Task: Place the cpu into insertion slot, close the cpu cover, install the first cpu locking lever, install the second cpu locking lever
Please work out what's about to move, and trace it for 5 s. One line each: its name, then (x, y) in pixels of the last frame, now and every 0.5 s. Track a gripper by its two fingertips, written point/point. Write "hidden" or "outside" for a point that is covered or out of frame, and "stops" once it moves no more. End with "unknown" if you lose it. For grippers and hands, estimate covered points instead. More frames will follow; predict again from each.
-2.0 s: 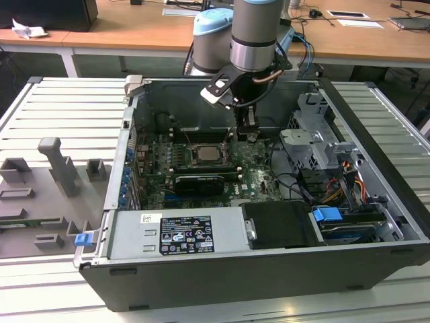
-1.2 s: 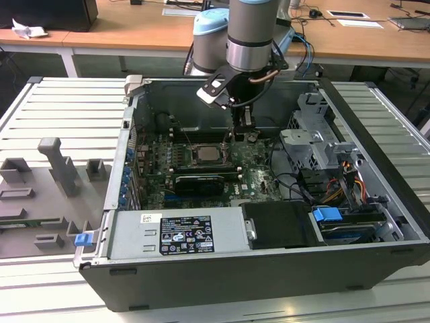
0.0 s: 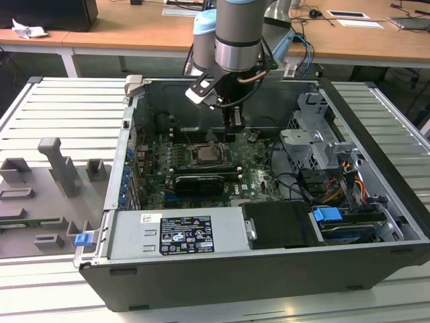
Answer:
metal cpu socket cover: (216, 143) (211, 150) (209, 154) stops
gripper: (229, 143)/(228, 142) (225, 145)/(225, 145) (211, 147)/(211, 147) (206, 147)/(205, 147) (206, 146)/(206, 146) (206, 146)/(206, 145) (206, 145)/(206, 145) (206, 143)/(206, 143) (206, 139)/(206, 139) stops

